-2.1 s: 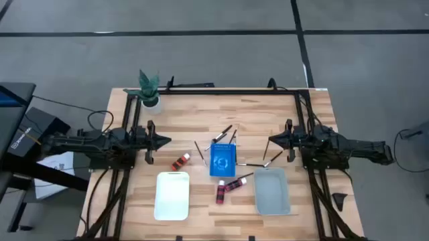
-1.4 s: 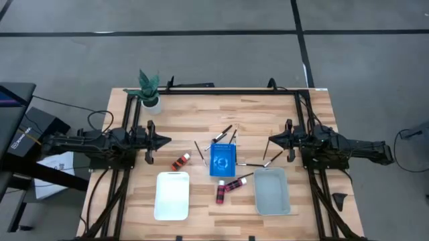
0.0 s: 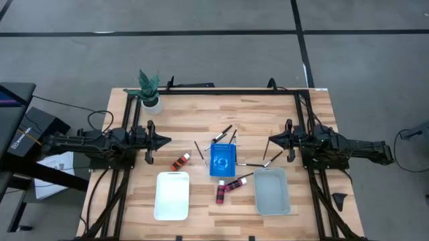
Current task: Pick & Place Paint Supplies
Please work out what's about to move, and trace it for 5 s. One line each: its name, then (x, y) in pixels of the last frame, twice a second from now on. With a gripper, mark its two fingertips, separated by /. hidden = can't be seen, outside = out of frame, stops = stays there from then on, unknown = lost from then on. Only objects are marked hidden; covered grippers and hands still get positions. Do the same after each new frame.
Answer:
robot's left gripper: (172, 140)/(172, 140) (171, 136)/(171, 136) (166, 130)/(166, 130) (165, 129)/(165, 129) (160, 117)/(162, 127) (177, 103)/(182, 112) (174, 93)/(180, 99) stops
robot's right gripper: (268, 139)/(268, 138) (268, 139)/(268, 138) (270, 133)/(271, 132) (277, 126)/(277, 126) (276, 131)/(275, 122) (268, 120)/(271, 112) (272, 113)/(279, 111) (271, 124)/(278, 123) (272, 127)/(277, 127) (272, 130)/(276, 130) (272, 132)/(276, 132)

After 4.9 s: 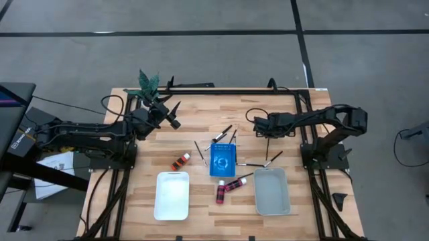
thin black paintbrush: (268, 146) (268, 146) (268, 146) (268, 146) (268, 146) (265, 144) (264, 137) (265, 146) (267, 168) (270, 185) (274, 202)
robot's right gripper: (271, 132)/(275, 132) (269, 128)/(273, 129) (269, 129)/(273, 129) (270, 131)/(273, 131) (270, 132)/(270, 132) (267, 128)/(267, 128) (264, 114)/(264, 114) (260, 120)/(260, 120) (261, 147)/(261, 147) (259, 171)/(259, 171) (266, 180)/(266, 180)

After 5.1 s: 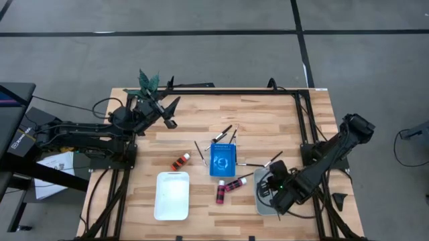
thin black paintbrush: (274, 206) hidden hidden hidden hidden (270, 191) stops
robot's left gripper: (174, 88)/(180, 96) (174, 88)/(180, 96) (174, 88)/(180, 96) (174, 88)/(180, 96) (174, 88)/(180, 96) (178, 91)/(184, 99) (180, 93)/(185, 100) (187, 115)/(190, 121) (179, 132)/(182, 141) (181, 145)/(186, 155) (183, 149)/(188, 159)
robot's right gripper: (268, 178)/(268, 178) (265, 173)/(265, 173) (263, 175)/(263, 175) (262, 176)/(262, 175) (264, 174)/(266, 172) (269, 152)/(271, 150) (270, 125)/(273, 124) (274, 115)/(277, 114) (275, 114)/(282, 112) stops

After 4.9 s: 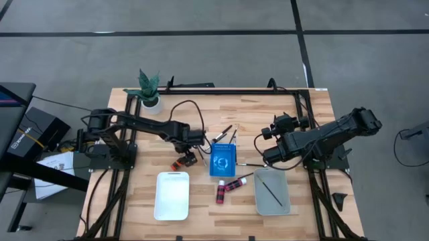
orange paint bottle: (180, 162) (179, 162) (178, 162) (178, 162) (178, 162) (178, 160) (197, 129) (208, 126) (211, 127) (209, 128) (207, 128)
robot's left gripper: (184, 148)/(189, 158) (184, 149)/(189, 158) (184, 151)/(187, 156) (181, 151)/(185, 158) (183, 153)/(185, 156) (185, 151)/(187, 154) (199, 123)/(202, 126) (209, 116)/(212, 120) (213, 120)/(215, 124) (210, 120)/(212, 124) (209, 120)/(212, 125)

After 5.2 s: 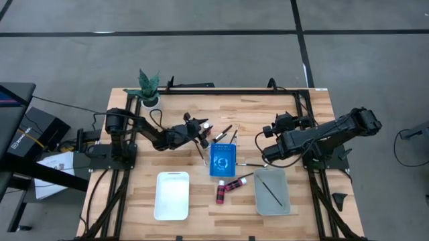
orange paint bottle: (206, 129) (207, 129) (207, 129) (207, 128) (207, 127) (211, 126) (217, 138) (223, 153) (224, 159) stops
robot's left gripper: (208, 120)/(212, 126) (203, 116)/(208, 126) (205, 119)/(207, 131) (209, 122)/(209, 133) (208, 121)/(208, 127) (212, 121)/(212, 126) (217, 135)/(217, 140) (223, 149)/(223, 154) (225, 155)/(225, 160) stops

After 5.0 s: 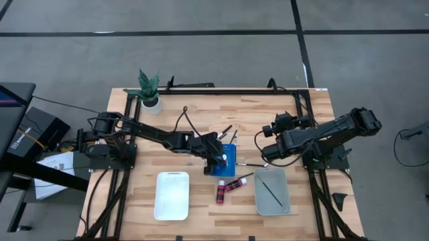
robot's left gripper: (225, 155)/(224, 161) (225, 158)/(224, 164) (223, 159)/(222, 165) (224, 155)/(222, 165) (226, 152)/(224, 165) (224, 156)/(220, 169) (216, 183)/(212, 197) (216, 186)/(220, 196) (217, 191)/(223, 200) stops
robot's right gripper: (277, 114)/(285, 111) (277, 114)/(285, 112) (277, 114)/(285, 112) (277, 114)/(285, 112) (277, 114)/(285, 112) (277, 114)/(285, 112) (274, 116)/(281, 114) (267, 124)/(275, 121) (264, 131)/(271, 127) stops

